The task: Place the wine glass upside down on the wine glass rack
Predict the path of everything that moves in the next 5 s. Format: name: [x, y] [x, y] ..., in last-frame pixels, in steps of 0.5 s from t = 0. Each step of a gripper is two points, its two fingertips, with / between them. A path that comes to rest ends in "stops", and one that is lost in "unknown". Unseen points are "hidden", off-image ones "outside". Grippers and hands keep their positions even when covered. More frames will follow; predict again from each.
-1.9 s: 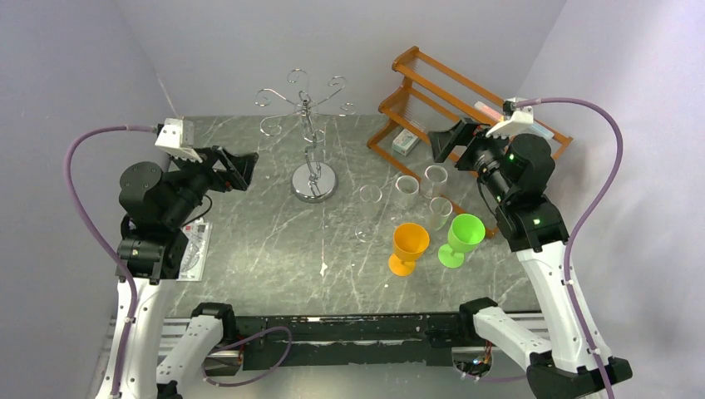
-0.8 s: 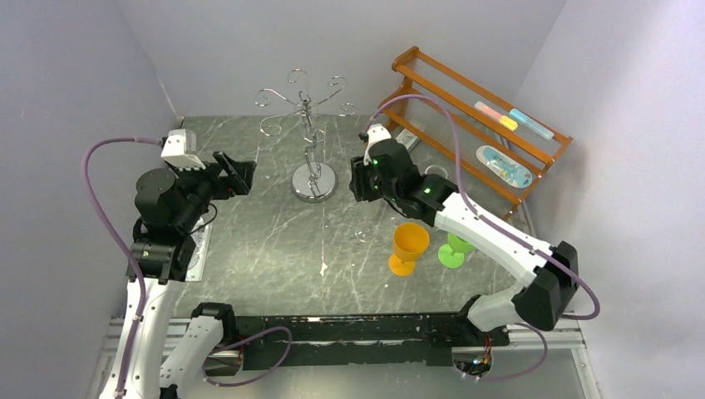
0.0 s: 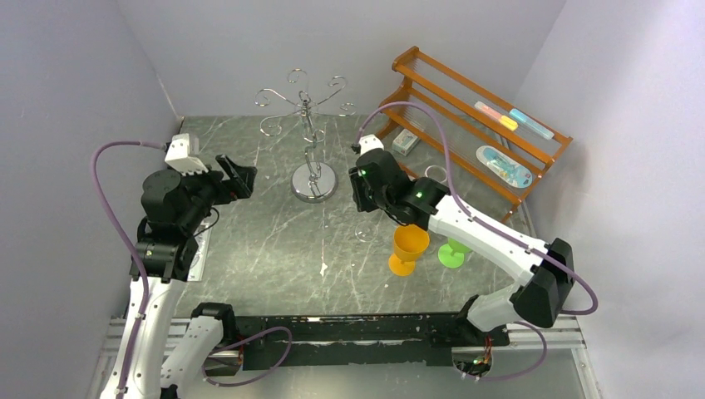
clear wine glass: [368, 213] [358, 209] [320, 204] [283, 202] [273, 203] [271, 200] [273, 200] [257, 195] [250, 192] stops
robot's left gripper: [222, 172]/[253, 168] [226, 185]/[254, 176] [243, 212]/[256, 190] [267, 219]/[267, 191] [251, 207]/[245, 182] [255, 196]/[251, 179] [252, 180]/[251, 179] [250, 173]/[251, 173] [266, 176]/[267, 177] stops
robot's right gripper: [354, 197]/[361, 194] [356, 197]/[356, 197] [329, 196]/[329, 196] [295, 207]/[295, 207] [295, 208]/[295, 208] [292, 207]/[292, 207] [290, 212]/[293, 207] [299, 217]/[320, 193] [273, 181]/[288, 171] [261, 183]/[272, 185] [272, 181]/[281, 182]

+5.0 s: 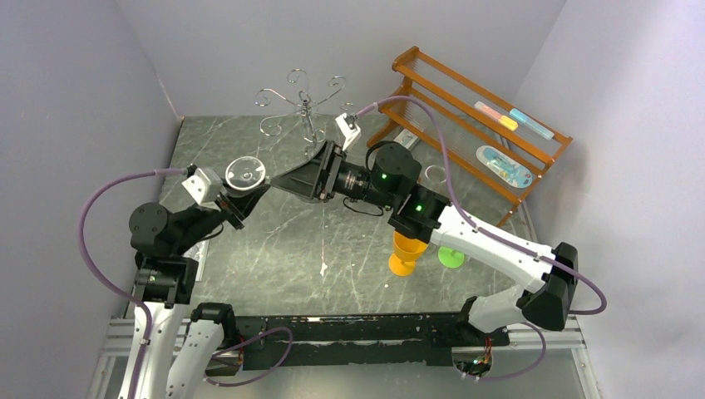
clear wine glass: [250, 194] [253, 197] [260, 202] [268, 198] [267, 200] [260, 190] [244, 164] [252, 140] [266, 129] [274, 123] [272, 118]
robot's left gripper: [266, 181]/[267, 183] [268, 184]/[270, 186] [261, 181]/[271, 192] [265, 183]/[271, 190] [270, 184]/[275, 190] [268, 184]/[273, 190] [248, 157]/[254, 158] [255, 133]/[260, 134] [278, 126]/[282, 129] [286, 118]/[289, 121] [282, 107]/[285, 110]
robot's right gripper: [272, 180]/[281, 182] [254, 172]/[262, 174] [263, 177]/[263, 177] [269, 174]/[269, 175] [270, 177]/[270, 177] [276, 164]/[281, 177] [328, 160]/[333, 168] [380, 155]/[387, 157] [372, 160]/[382, 161] [371, 161]/[379, 161] [366, 162]/[374, 162]

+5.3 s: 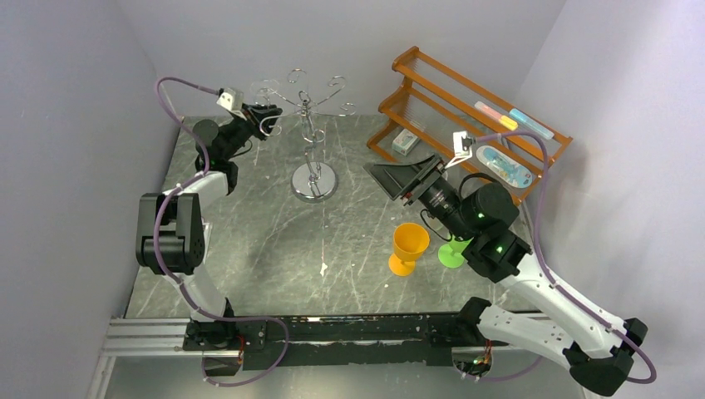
orange wine glass: [408, 248] [408, 248] [408, 248] [408, 248] [408, 248] [408, 248] [393, 242] [354, 214] [319, 205] [298, 205] [286, 207]
robot's left gripper: [278, 108]/[282, 110] [274, 113]/[277, 115] [273, 117]/[284, 123] [256, 144]/[274, 149] [230, 169]/[250, 161] [232, 195]/[256, 182] [230, 199]/[254, 186] [241, 195]/[260, 180] [264, 209]/[269, 186] [258, 213]/[259, 188] [243, 225]/[245, 196]
robot's right gripper: [367, 162]/[375, 162] [369, 163]/[377, 163] [368, 165]/[376, 166] [369, 166]/[379, 168] [378, 177]/[400, 180] [385, 224]/[410, 222] [382, 241]/[382, 241] [347, 213]/[347, 213] [320, 204]/[320, 204] [299, 216]/[299, 216] [285, 211]/[285, 211]

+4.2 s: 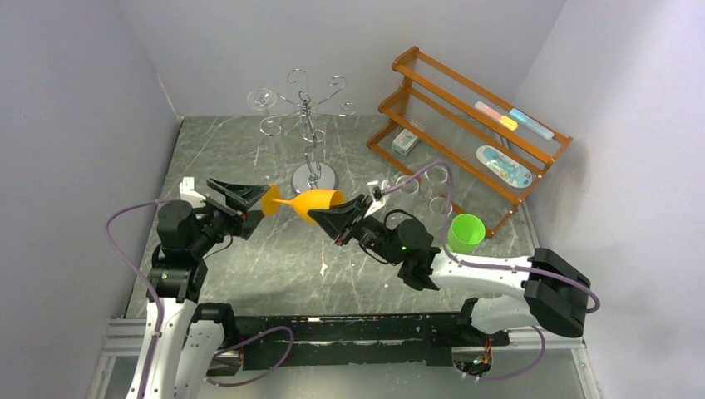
orange wine glass: [305, 204] [293, 206] [281, 207] [269, 212] [266, 210] [259, 204] [248, 195] [256, 204] [261, 213] [271, 209] [305, 189]
robot's left gripper: [264, 210]/[267, 187] [252, 218]/[253, 191] [239, 221]/[237, 195] [241, 207]/[237, 192] [246, 200]/[244, 195] [239, 186]/[239, 185] [241, 170]/[242, 170] [256, 186]/[257, 187] [264, 198]/[264, 199] [260, 198]/[268, 207] [252, 192]/[274, 216]
robot's right gripper: [310, 210]/[310, 209] [293, 218]/[293, 218] [279, 218]/[279, 218] [268, 227]/[268, 227] [265, 229]/[265, 229] [258, 245]/[275, 218] [293, 178]/[311, 163] [277, 196]/[287, 191] [266, 198]/[272, 197] [266, 197]/[266, 197] [302, 179]/[302, 179]

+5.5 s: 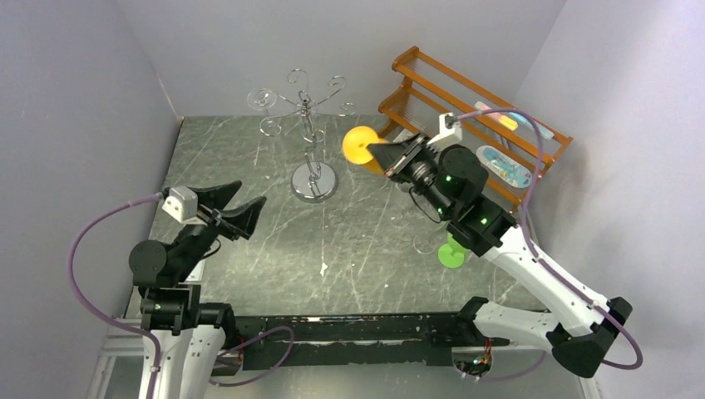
orange wine glass: [368, 151] [385, 114] [361, 107] [349, 111] [344, 119] [343, 123] [352, 122] [351, 127] [341, 132] [349, 132] [351, 132]
robot's left gripper: [240, 181]/[263, 195] [233, 177]/[254, 183] [237, 178]/[256, 181] [235, 180]/[254, 181] [232, 182]/[251, 182] [230, 183]/[249, 181] [231, 184]/[250, 182] [231, 185]/[250, 182] [226, 182]/[248, 181] [222, 180]/[251, 179] [221, 179]/[249, 178]
robot's right gripper: [371, 145]/[371, 145] [385, 105]/[385, 105] [358, 99]/[358, 99] [349, 97]/[349, 97] [345, 102]/[345, 102] [344, 105]/[344, 105] [353, 104]/[353, 104] [359, 102]/[361, 105] [364, 102]/[376, 117] [404, 132]/[419, 144] [383, 174]/[403, 180]

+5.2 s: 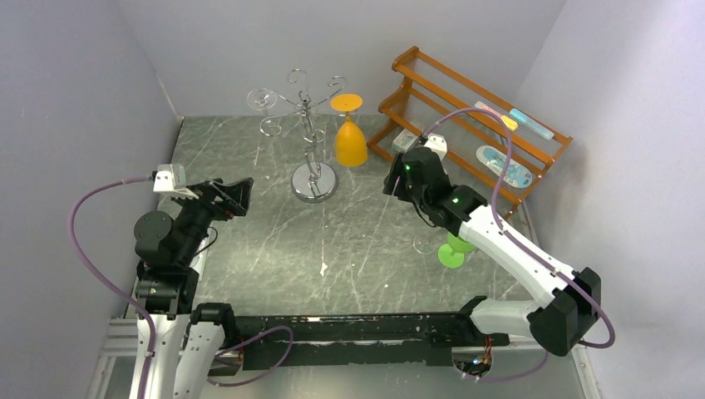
clear wine glass: [403, 202] [400, 201] [389, 201] [354, 204] [324, 206] [307, 208] [304, 212] [303, 211] [289, 203] [277, 197] [282, 202]
robot's left gripper: [221, 179]/[249, 178] [221, 180]/[249, 178] [212, 192]/[236, 179] [240, 222]/[250, 201] [287, 229]/[290, 207] [300, 230]/[298, 205] [301, 219]/[295, 200] [297, 207]/[295, 204] [294, 194]/[294, 193] [277, 178]/[278, 178] [298, 186]/[299, 187]
robot's right gripper: [386, 180]/[407, 185] [388, 189]/[395, 190] [381, 186]/[382, 186] [360, 197]/[360, 197] [334, 204]/[334, 204] [314, 213]/[314, 213] [309, 221]/[310, 221] [306, 225]/[306, 225] [303, 235]/[318, 221] [302, 200]/[324, 185] [281, 190]/[298, 185]

